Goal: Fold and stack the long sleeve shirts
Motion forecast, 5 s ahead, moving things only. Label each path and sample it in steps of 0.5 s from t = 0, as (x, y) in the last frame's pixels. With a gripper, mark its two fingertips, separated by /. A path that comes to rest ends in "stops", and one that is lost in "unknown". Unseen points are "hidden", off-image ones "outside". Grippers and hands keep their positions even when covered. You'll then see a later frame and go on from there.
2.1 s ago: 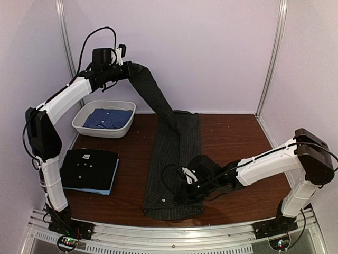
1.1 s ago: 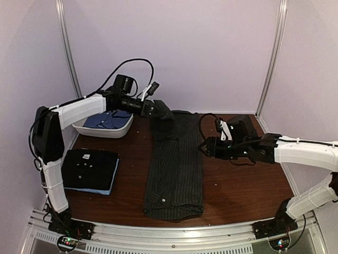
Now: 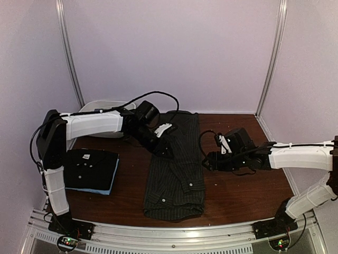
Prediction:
robot's left gripper: (168, 155)/(173, 158) (154, 149)/(160, 147) (158, 148)/(164, 146) (162, 144)/(163, 144) (162, 142)/(162, 142) (160, 142)/(160, 142) (160, 141)/(160, 141) (160, 142)/(160, 142) (164, 142)/(164, 142) (175, 154)/(175, 154) (175, 158)/(175, 158)
robot's right gripper: (202, 163)/(214, 165) (193, 177)/(204, 175) (189, 181)/(201, 179) (183, 185)/(194, 181) (181, 192)/(190, 188) (187, 189)/(187, 189) (185, 196)/(185, 195) (181, 203)/(184, 201) (177, 173)/(188, 171) (184, 188)/(191, 189) (191, 194)/(197, 195)

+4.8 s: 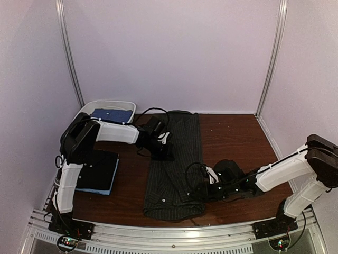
dark pinstriped shirt: (175, 169) (179, 165) (180, 162) (180, 162) (180, 162) (180, 162) (180, 162) (179, 160) (179, 159) (180, 162) (180, 162)
robot's left gripper: (174, 160)/(174, 160) (178, 151)/(178, 151) (176, 137)/(177, 137) (179, 145)/(180, 145) (192, 159)/(193, 159) (193, 162)/(194, 162) (194, 162)/(194, 162) (194, 162)/(194, 162) (193, 160)/(194, 160) (183, 147)/(188, 146) (148, 179)/(152, 179)
robot's right gripper: (190, 195)/(196, 196) (195, 186)/(201, 187) (197, 178)/(208, 180) (205, 190)/(214, 194) (204, 190)/(211, 194) (201, 195)/(206, 199) (192, 202)/(198, 205) (190, 187)/(190, 187) (199, 181)/(200, 181) (201, 185)/(209, 186) (206, 192)/(213, 194)

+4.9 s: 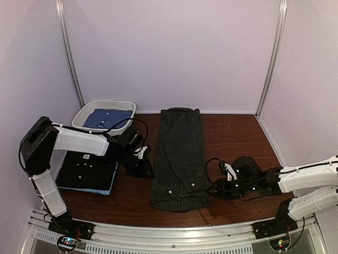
robot's left gripper: (149, 177)/(154, 176) (147, 186)/(153, 185) (151, 192)/(157, 190) (153, 193)/(158, 191) (154, 193)/(158, 191) stops
robot's right gripper: (206, 192)/(213, 193) (205, 193)/(212, 195) (205, 194)/(212, 197) (205, 187)/(211, 190) (206, 177)/(211, 179) (203, 182)/(208, 183) (202, 186)/(206, 186) (204, 188)/(206, 188) (202, 188)/(203, 188) (203, 192)/(203, 192) (201, 193)/(209, 194)

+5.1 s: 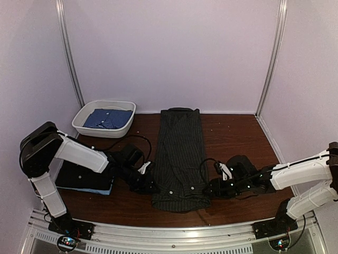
dark pinstriped shirt: (181, 163) (181, 164) (180, 165) (178, 163) (177, 149) (176, 144) stops
robot's left gripper: (156, 193)/(160, 192) (157, 196)/(160, 195) (157, 199)/(157, 199) (156, 196)/(156, 196) (157, 160)/(157, 160) (157, 153)/(157, 153) (150, 153)/(159, 147) (144, 140)/(153, 136) (149, 165)/(155, 163) (152, 160)/(157, 158) (158, 150)/(164, 148)
robot's right gripper: (202, 192)/(211, 193) (204, 192)/(211, 195) (207, 196)/(207, 196) (207, 188)/(207, 188) (201, 161)/(201, 161) (197, 157)/(197, 157) (198, 150)/(204, 154) (200, 142)/(208, 145) (180, 153)/(184, 153) (171, 142)/(176, 142) (169, 139)/(178, 139)

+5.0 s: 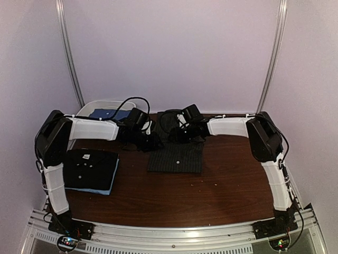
robot's left gripper: (158, 149)/(164, 147) (154, 146)/(159, 145) (155, 143)/(161, 141) (157, 143)/(158, 143) (154, 142)/(155, 141) (150, 140)/(155, 139) (146, 135)/(152, 134) (152, 155)/(157, 154) stops
robot's right gripper: (170, 138)/(179, 138) (193, 134)/(204, 135) (195, 144)/(205, 146) (194, 138)/(195, 138) (192, 143)/(195, 143) (195, 137)/(203, 137) (197, 137)/(200, 137) (183, 147)/(186, 147) (177, 139)/(182, 140) (176, 140)/(180, 140) (188, 131)/(193, 132)

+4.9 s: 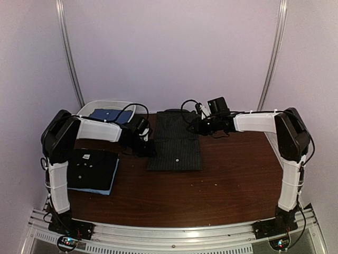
dark pinstriped shirt: (176, 141) (176, 142) (175, 142) (175, 142) (175, 142) (176, 143) (176, 146) (176, 156) (180, 154) (180, 145) (180, 148)
robot's left gripper: (152, 155)/(157, 154) (148, 160)/(153, 159) (147, 169)/(151, 168) (145, 172)/(148, 171) (146, 172)/(150, 171) (150, 171)/(150, 171) (151, 176)/(151, 176) (146, 191)/(146, 191) (151, 156)/(151, 156) (158, 130)/(158, 130) (157, 146)/(157, 146)
robot's right gripper: (187, 129)/(191, 130) (191, 156)/(195, 157) (196, 166)/(200, 167) (201, 172)/(206, 173) (199, 172)/(204, 173) (198, 171)/(200, 172) (203, 172)/(203, 172) (205, 185)/(205, 185) (205, 150)/(205, 150) (200, 132)/(200, 132) (197, 143)/(197, 143)

